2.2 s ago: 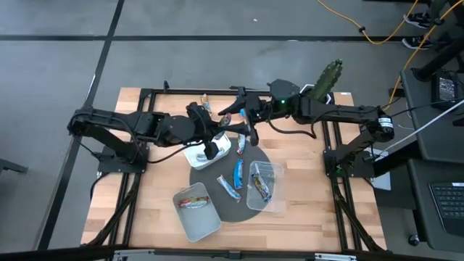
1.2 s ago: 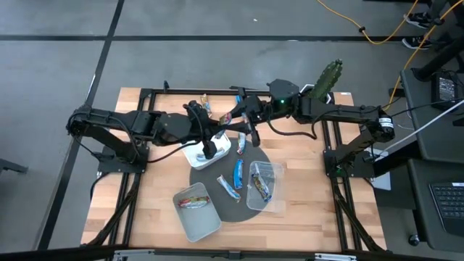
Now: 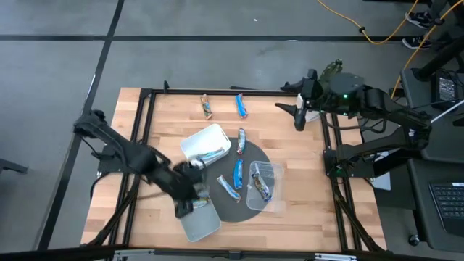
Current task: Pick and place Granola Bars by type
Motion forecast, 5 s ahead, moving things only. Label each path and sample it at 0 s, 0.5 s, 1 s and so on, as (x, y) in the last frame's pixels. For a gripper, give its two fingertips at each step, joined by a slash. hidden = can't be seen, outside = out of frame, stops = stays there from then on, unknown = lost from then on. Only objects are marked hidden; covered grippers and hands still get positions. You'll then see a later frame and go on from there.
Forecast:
red and green granola bar: (197, 194) (201, 210) (202, 216) stops
blue granola bar with red ends: (241, 106) (241, 106) (241, 106) (241, 106) (241, 106) (241, 106) (241, 106) (241, 106) (245, 99) (254, 98) (261, 104)
robot's left gripper: (198, 198)/(198, 199) (197, 210)/(197, 211) (193, 207)/(195, 217) (197, 188)/(201, 196) (202, 180)/(206, 186) (203, 176)/(208, 183) (203, 176)/(208, 183) (203, 176)/(208, 183) (202, 173)/(207, 180) (197, 171)/(201, 178) (199, 155)/(205, 162)
robot's right gripper: (276, 105)/(280, 90) (266, 111)/(270, 97) (267, 116)/(271, 102) (251, 118)/(254, 106) (241, 97)/(250, 87) (238, 103)/(247, 95) (239, 109)/(246, 103) (240, 109)/(240, 109) (244, 106)/(244, 106) (258, 96)/(259, 96) (266, 110)/(266, 109)

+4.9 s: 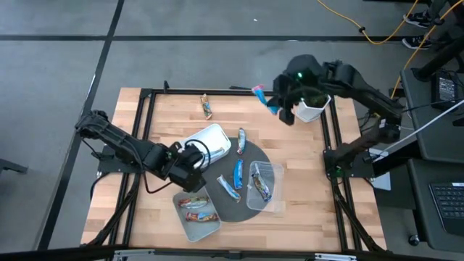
blue granola bar with red ends: (266, 101) (241, 115) (228, 123) (227, 123) (221, 127) (216, 132) (206, 164) (196, 201) (198, 207) (202, 204) (204, 202)
robot's left gripper: (197, 162)/(202, 169) (214, 129)/(219, 139) (218, 110)/(226, 128) (224, 109)/(230, 123) (228, 117)/(228, 118) (222, 121)/(222, 122) (204, 157)/(204, 158) (203, 208)/(203, 209) (201, 210)/(201, 211) (199, 207)/(200, 211) (187, 193)/(192, 202)
robot's right gripper: (268, 105)/(268, 105) (245, 119)/(245, 119) (231, 128)/(231, 128) (229, 129)/(229, 129) (229, 128)/(229, 128) (256, 119)/(257, 105) (283, 113)/(287, 100) (269, 130)/(271, 118) (267, 125)/(270, 113) (268, 125)/(270, 113) (260, 126)/(263, 116)

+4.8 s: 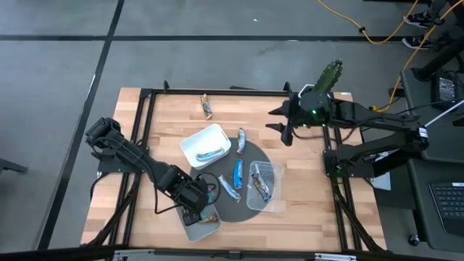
red, green and blue granola bar: (241, 141) (241, 141) (241, 141) (243, 141) (248, 134) (253, 123) (257, 116) (253, 112) (250, 111) stops
robot's left gripper: (192, 201)/(195, 210) (191, 179)/(196, 186) (194, 169)/(198, 176) (195, 167)/(199, 174) (194, 165)/(197, 172) (193, 164)/(197, 172) (204, 150)/(208, 158) (229, 125)/(232, 136) (241, 109)/(246, 123) (249, 109)/(253, 121) (251, 113)/(251, 113)
robot's right gripper: (266, 125)/(269, 114) (249, 128)/(253, 120) (241, 135)/(248, 128) (243, 140)/(251, 133) (246, 136)/(246, 135) (249, 122)/(249, 122) (262, 111)/(262, 111) (252, 103)/(252, 103) stops

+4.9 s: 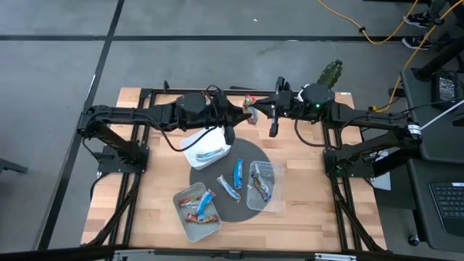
red, green and blue granola bar: (250, 109) (250, 111) (224, 128) (208, 167) (200, 195) (200, 207) (197, 214) stops
robot's left gripper: (250, 112)/(251, 114) (250, 112)/(250, 112) (226, 132)/(226, 132) (205, 185)/(205, 185) (199, 193)/(200, 195) (197, 191)/(199, 201) (200, 179)/(203, 189) (221, 148)/(224, 158) (228, 172)/(226, 182) (228, 175)/(225, 185) (227, 174)/(222, 184)
robot's right gripper: (249, 104)/(249, 104) (250, 110)/(250, 106) (267, 109)/(269, 99) (263, 110)/(265, 100) (262, 110)/(264, 101) (262, 111)/(264, 102) (262, 111)/(264, 102) (266, 121)/(267, 112) (273, 126)/(274, 118) stops

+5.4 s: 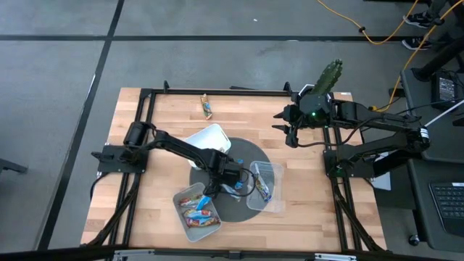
light blue granola bar: (228, 188) (232, 181) (225, 152) (206, 122) (205, 124) (205, 131) (205, 142) stops
robot's left gripper: (224, 178)/(220, 188) (222, 177)/(222, 178) (224, 145)/(224, 146) (189, 120)/(189, 120) (193, 104)/(193, 105) (194, 140)/(195, 141) (192, 138)/(195, 143) (198, 93)/(204, 98) (203, 93)/(211, 96) (197, 103)/(207, 106) (200, 103)/(210, 106)
robot's right gripper: (273, 126)/(274, 118) (272, 126)/(274, 118) (272, 126)/(274, 118) (272, 126)/(273, 118) (271, 125)/(272, 117) (271, 125)/(273, 117) (271, 125)/(272, 117) (267, 114)/(270, 106) (267, 107)/(270, 98) (268, 102)/(271, 94) (264, 106)/(266, 98)

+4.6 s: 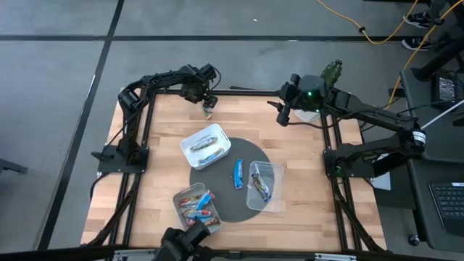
orange and blue granola bar: (207, 107) (207, 107) (207, 107) (207, 107) hidden (207, 107) (207, 107) (207, 107) (215, 100) (193, 90) (194, 99)
robot's left gripper: (197, 104)/(207, 108) (200, 103)/(210, 106) (200, 104)/(210, 107) (205, 109)/(215, 111) (211, 122)/(221, 125) (206, 117)/(216, 121) (203, 108)/(213, 111) (204, 114)/(212, 116) (215, 114)/(215, 114) (202, 89)/(203, 89) (187, 111)/(187, 111)
robot's right gripper: (268, 102)/(271, 94) (263, 105)/(266, 97) (263, 105)/(265, 97) (263, 107)/(265, 98) (263, 107)/(265, 99) (263, 108)/(265, 100) stops

